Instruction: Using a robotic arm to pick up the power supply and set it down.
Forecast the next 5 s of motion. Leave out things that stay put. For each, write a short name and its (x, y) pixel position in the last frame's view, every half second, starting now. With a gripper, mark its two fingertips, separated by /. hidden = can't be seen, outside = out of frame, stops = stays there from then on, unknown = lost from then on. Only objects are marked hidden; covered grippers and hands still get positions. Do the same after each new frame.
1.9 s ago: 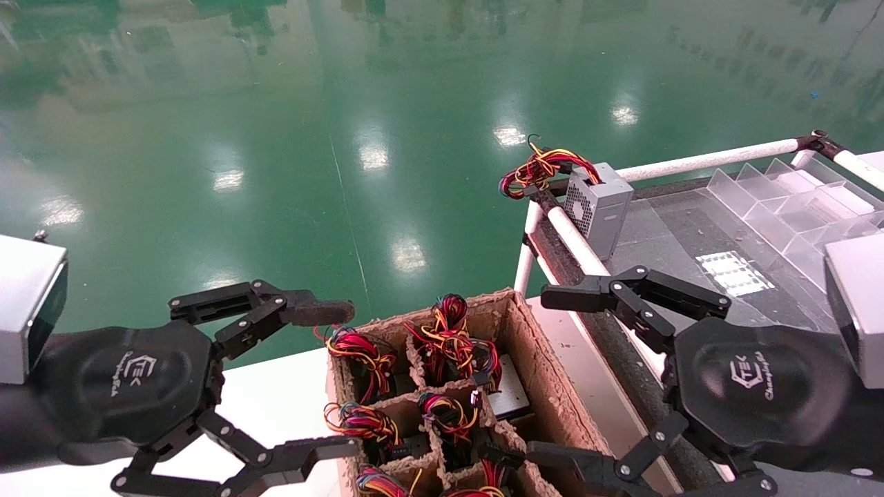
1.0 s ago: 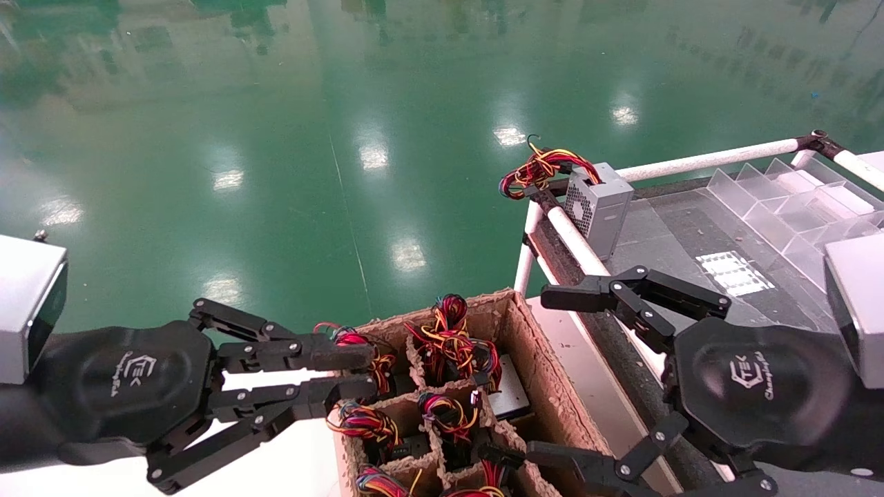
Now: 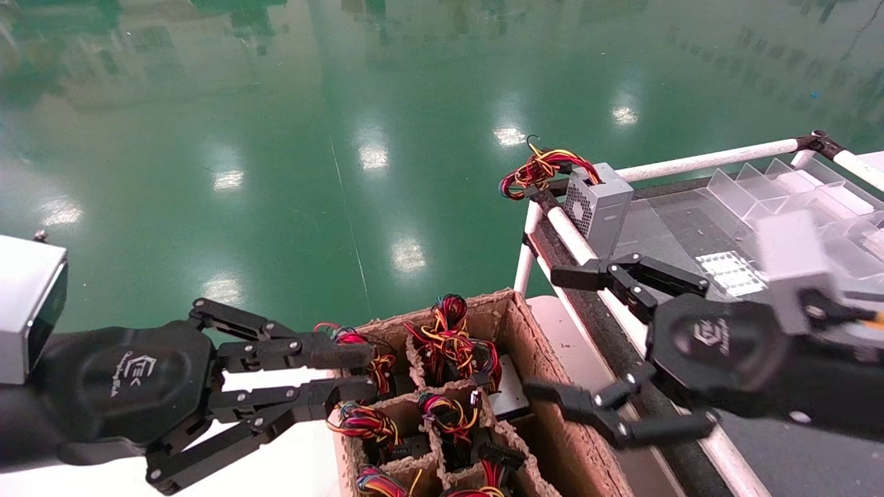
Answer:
grey power supply with coloured cables: (503, 398) (503, 398) (503, 398) (503, 398) (503, 398) (503, 398) (502, 396) (500, 389) (499, 363) (503, 314) (513, 248)
robot's left gripper: (375, 384)/(375, 366) (370, 408)/(371, 345) (355, 444)/(358, 320) (343, 461)/(350, 309) stops
robot's right gripper: (526, 393)/(544, 308) (517, 396)/(534, 333) (513, 406)/(523, 342) (487, 409)/(498, 346) (476, 394)/(488, 343) (472, 381)/(481, 352) (472, 371)/(475, 361) (469, 345)/(470, 340) (479, 288)/(480, 285) (498, 206)/(500, 202) (538, 117)/(540, 114)

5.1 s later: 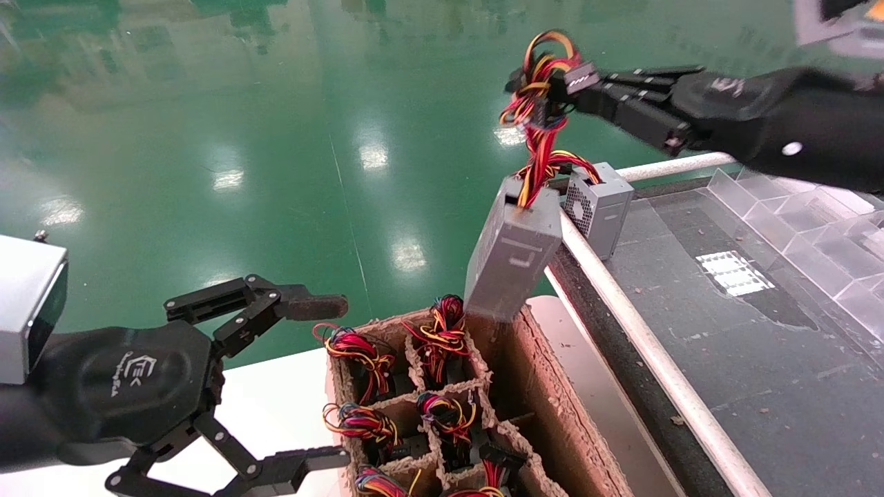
grey power supply with coloured cables: (515, 235) (608, 232) (691, 226) (732, 207) (687, 229) (674, 221) (663, 216) (657, 215) (651, 213) (645, 210) (638, 203)
robot's right gripper: (554, 101)/(556, 98) (656, 79)/(659, 77) (748, 101)/(751, 99) (769, 110)/(773, 108) (742, 115)/(746, 114) (710, 113)/(714, 112) (708, 116)/(711, 115) (703, 118)/(706, 116) (679, 106)/(682, 104) (661, 102)/(664, 100) (644, 98)/(648, 96)

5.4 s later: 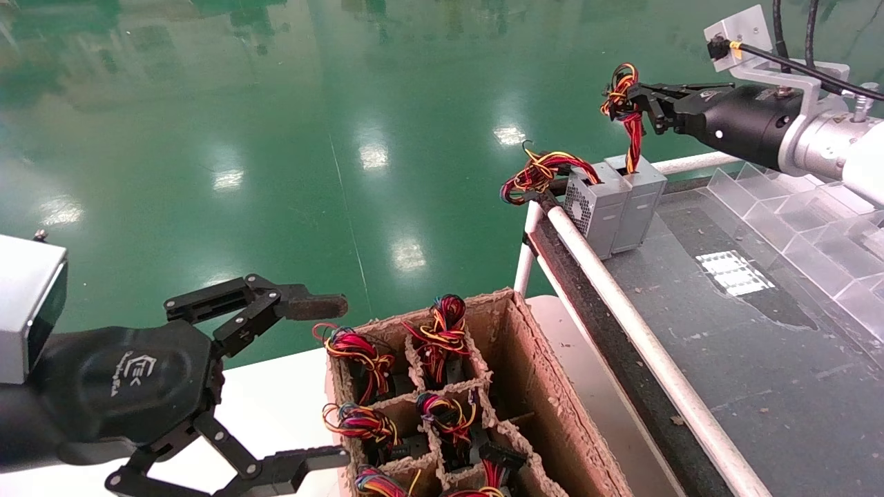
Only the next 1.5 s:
robot's right gripper: (630, 97)/(633, 95) (619, 105)/(623, 103) (624, 102)/(630, 99) (648, 47)/(671, 41)

